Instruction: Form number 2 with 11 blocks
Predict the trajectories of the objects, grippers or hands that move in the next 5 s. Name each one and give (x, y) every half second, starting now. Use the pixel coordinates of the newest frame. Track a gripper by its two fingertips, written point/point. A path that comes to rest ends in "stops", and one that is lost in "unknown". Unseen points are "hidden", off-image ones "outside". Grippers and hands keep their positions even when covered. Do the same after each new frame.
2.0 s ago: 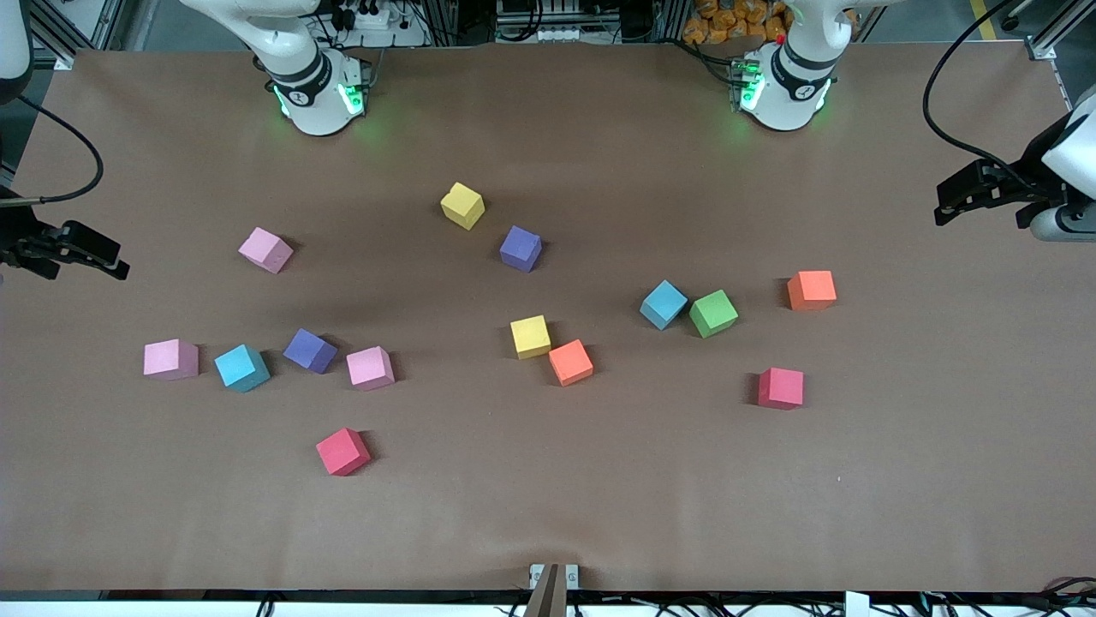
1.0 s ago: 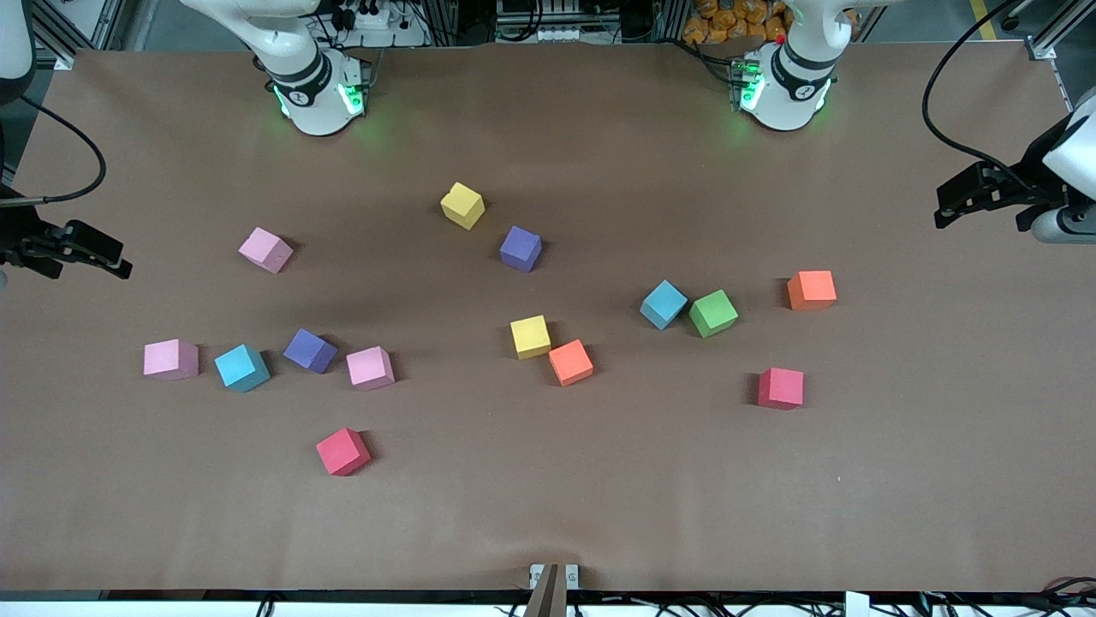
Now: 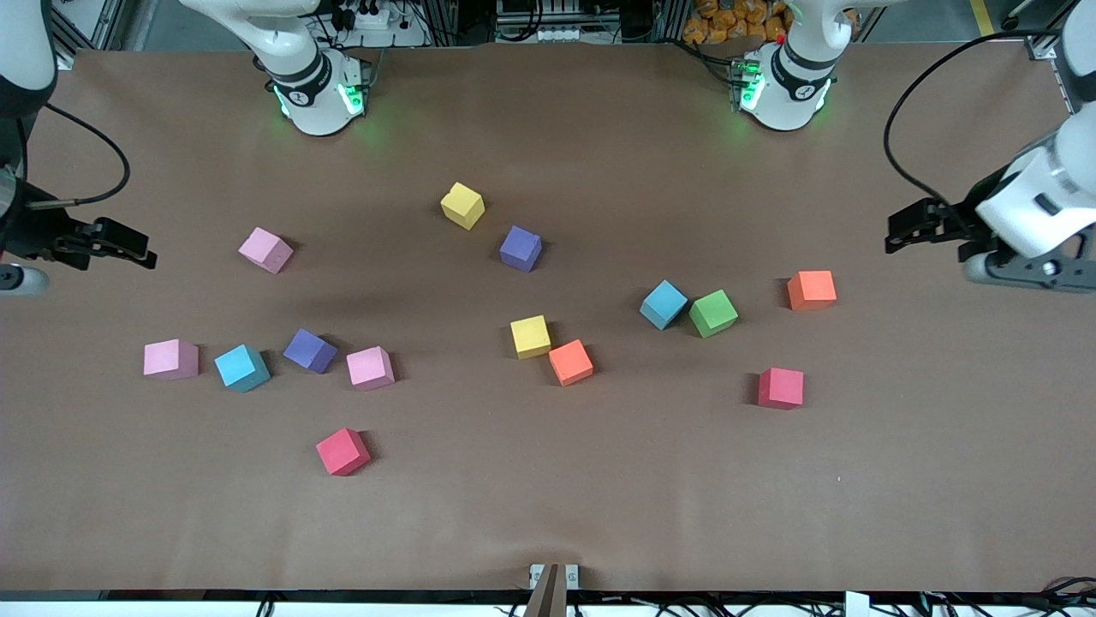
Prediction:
yellow block: (462, 206) (462, 206) (462, 206) (462, 206) (462, 206) (462, 206) (462, 206) (462, 206) (462, 206) (471, 196) (483, 182)
robot's left gripper: (886, 249)/(953, 256) (780, 281)/(839, 286) (689, 298)/(743, 288) (592, 263)/(636, 239) (566, 251)/(591, 213) (553, 273)/(563, 232) (533, 260)/(543, 220) (524, 264)/(535, 225) (519, 266)/(531, 229) (516, 260)/(527, 228) (536, 271)/(540, 246)
robot's right gripper: (92, 264)/(154, 263) (125, 266)/(183, 263) (245, 266)/(294, 273) (375, 207)/(417, 225) (411, 197)/(448, 214) (429, 192)/(465, 210) (435, 193)/(470, 211) (438, 193)/(472, 211) (445, 199)/(472, 213) (464, 193)/(487, 199) (471, 183)/(496, 179)

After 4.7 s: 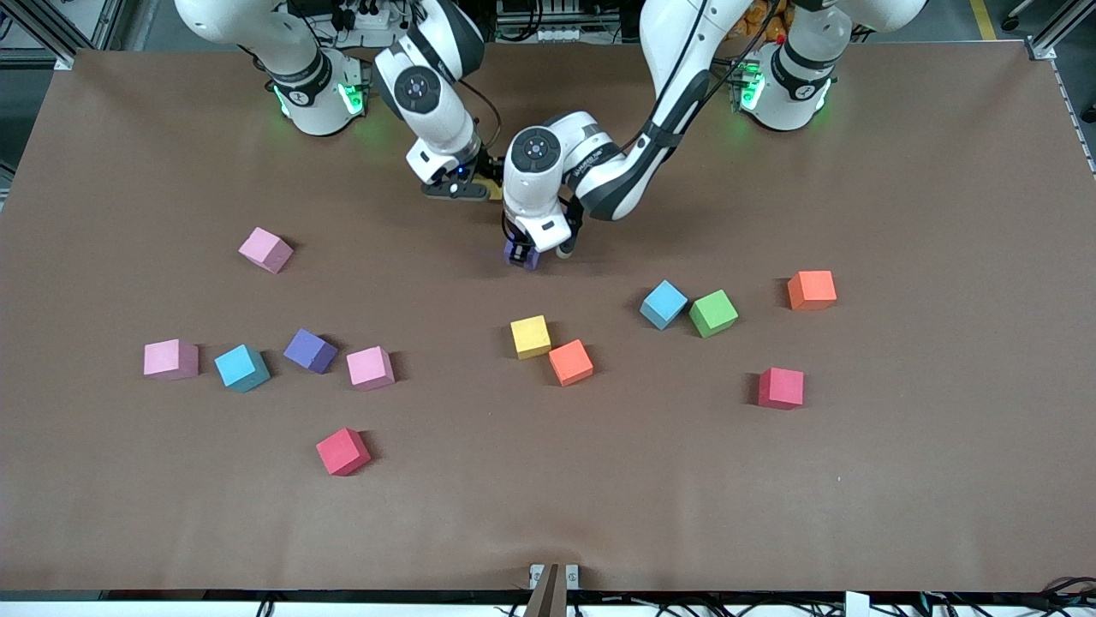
yellow block: (481, 185) (485, 179) (488, 172) (494, 166) (500, 159) stops
purple block: (522, 250) (536, 245) (549, 239) (555, 236) (555, 236) (555, 236) (555, 235) (556, 232) (555, 219) (551, 196) (547, 175)
robot's left gripper: (520, 261)/(527, 236) (546, 265)/(550, 240) (552, 247)/(556, 223) (554, 244)/(558, 220) (554, 244)/(558, 220) (554, 242)/(558, 218) (554, 242)/(558, 218) (556, 241)/(560, 217) (554, 228)/(559, 205) (549, 205)/(552, 181) (547, 185)/(547, 161)
robot's right gripper: (474, 182)/(498, 182) (468, 181)/(493, 176) (470, 172)/(495, 172) (481, 167)/(506, 167) (489, 160)/(513, 159) (489, 159)/(513, 159) (489, 159)/(513, 159) (481, 162)/(518, 161) (484, 162)/(523, 161) (478, 158)/(518, 156) (457, 139)/(498, 135)

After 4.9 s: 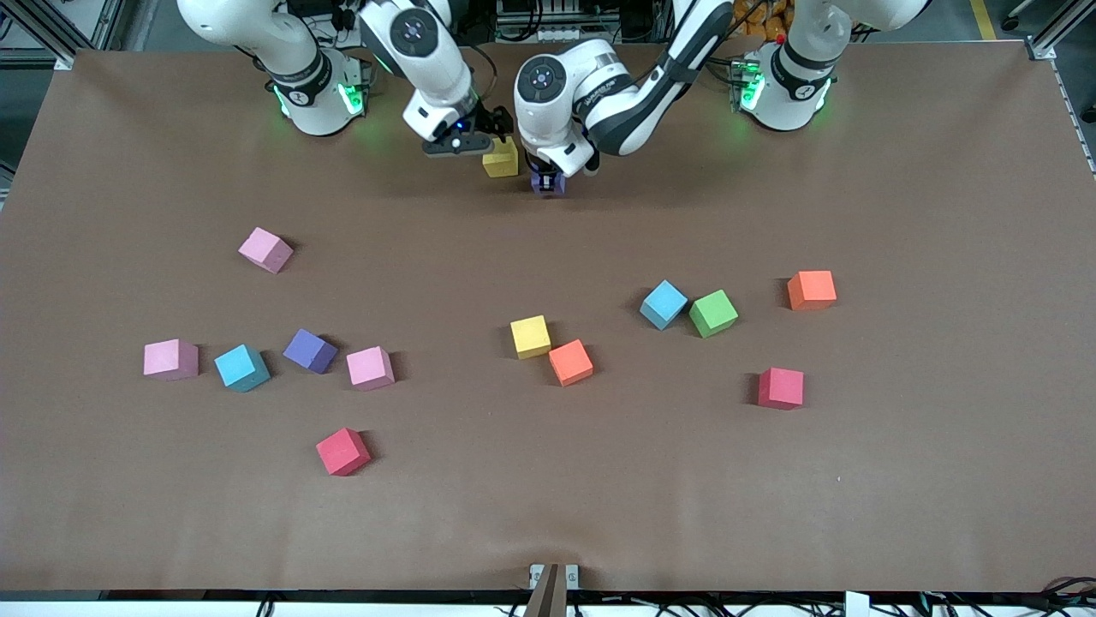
purple block: (548, 177) (540, 169) (533, 161) (531, 160) stops
robot's left gripper: (547, 187)/(547, 163) (541, 169)/(540, 146) (533, 168)/(534, 145) (527, 167)/(530, 144) (526, 168)/(528, 144) (521, 170)/(523, 147) (520, 173)/(522, 149) (517, 178)/(522, 139) (520, 167)/(527, 128) (525, 185)/(531, 143) (572, 259)/(572, 214)
robot's right gripper: (461, 143)/(502, 139) (428, 128)/(472, 123) (372, 138)/(420, 132) (330, 213)/(385, 213) (312, 308)/(366, 301) (286, 342)/(337, 331) (285, 347)/(336, 335) (287, 348)/(338, 335) (285, 351)/(337, 338) (247, 325)/(301, 323) (171, 293)/(230, 297)

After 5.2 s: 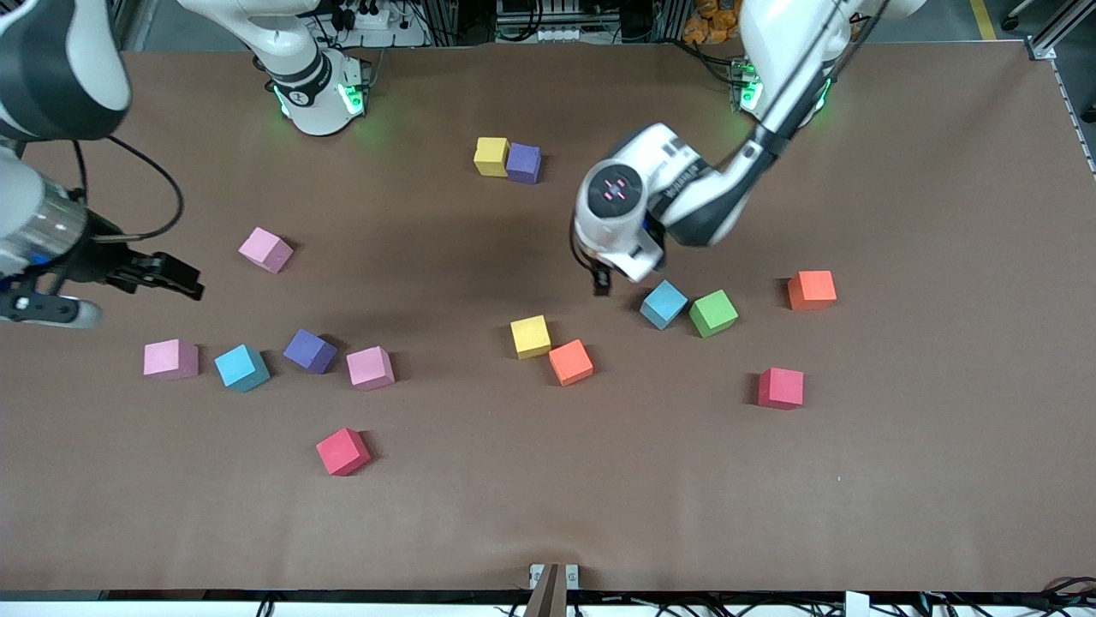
light blue block: (663, 305) (663, 305) (663, 306) (663, 306) (663, 307) (663, 307) (662, 307) (648, 290) (603, 236) (569, 182) (565, 159)
robot's left gripper: (598, 284)/(595, 239) (665, 329)/(649, 285) (677, 335)/(653, 295) (674, 326)/(650, 288) (677, 319)/(653, 283) (681, 321)/(656, 285) (676, 315)/(657, 288) (671, 316)/(656, 292) (603, 265)/(598, 240) (575, 190)/(578, 166) (568, 168)/(575, 146)
robot's right gripper: (140, 288)/(200, 294) (104, 262)/(167, 269) (45, 239)/(112, 244) (44, 239)/(111, 244) (46, 240)/(114, 244) (53, 243)/(121, 247) stops

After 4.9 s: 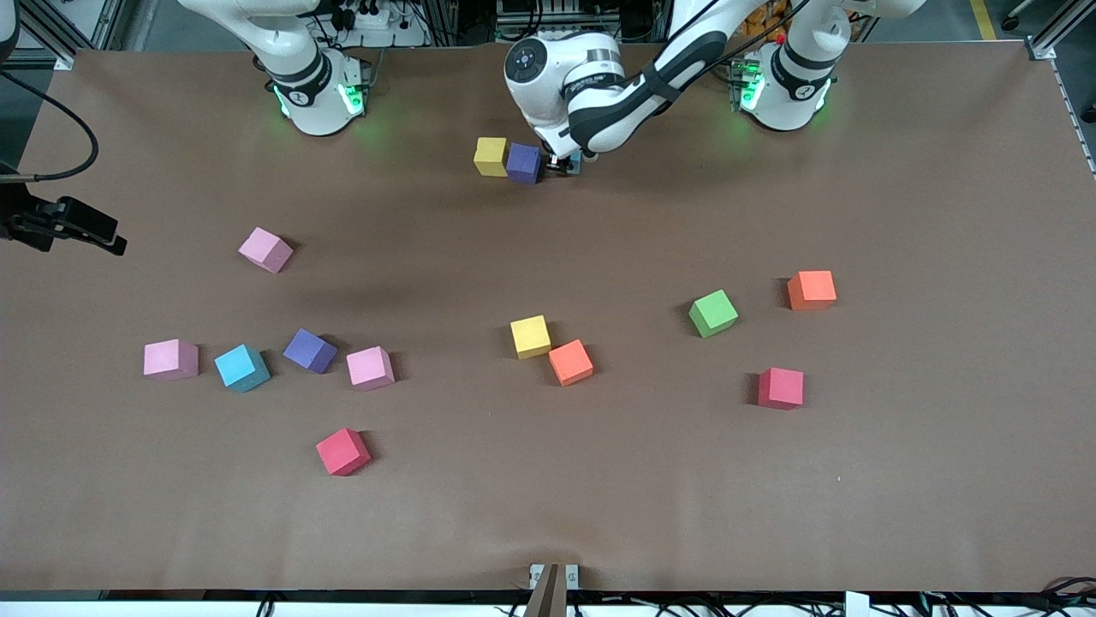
light blue block: (565, 158) (564, 164) (559, 169) (554, 172) stops
robot's left gripper: (568, 167)/(574, 145) (569, 175)/(575, 153) (563, 180)/(569, 158) (558, 184)/(564, 162) (556, 183)/(562, 161) (555, 183)/(562, 161) (555, 183)/(562, 161) (555, 183)/(561, 162) (553, 182)/(560, 160) (547, 182)/(559, 146) (545, 186)/(557, 150)
robot's right gripper: (55, 245)/(122, 249) (55, 246)/(122, 249) (55, 246)/(122, 249) (55, 246)/(122, 249) (55, 246)/(122, 249) (55, 246)/(122, 249) (68, 270)/(133, 270) (78, 300)/(141, 301) (88, 315)/(150, 317) stops

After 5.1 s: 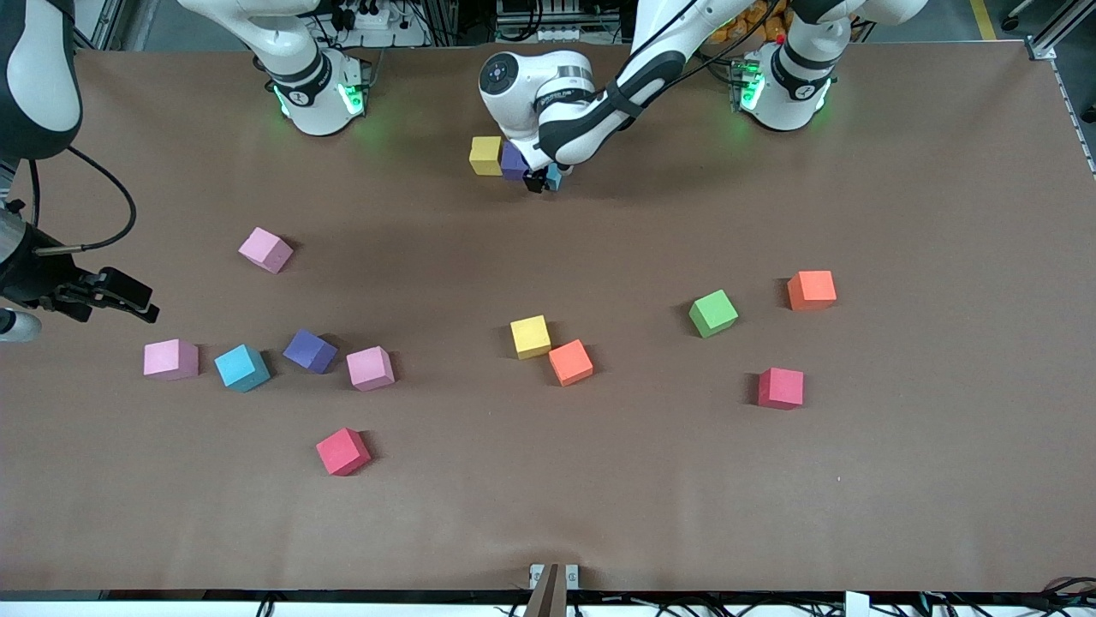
robot's left gripper: (545, 187)/(557, 150) (551, 197)/(560, 158) (559, 194)/(568, 155) (578, 217)/(587, 175) (626, 275)/(634, 228) (673, 311)/(681, 263) (736, 349)/(736, 299) (746, 362)/(741, 313) (752, 364)/(744, 316) (747, 355)/(734, 309) (742, 346)/(725, 302)
robot's right gripper: (91, 316)/(153, 317) (95, 318)/(157, 319) (100, 324)/(162, 325) (129, 346)/(189, 344) (171, 376)/(229, 368) (239, 388)/(292, 376) (303, 379)/(350, 364) (346, 374)/(391, 359) stops

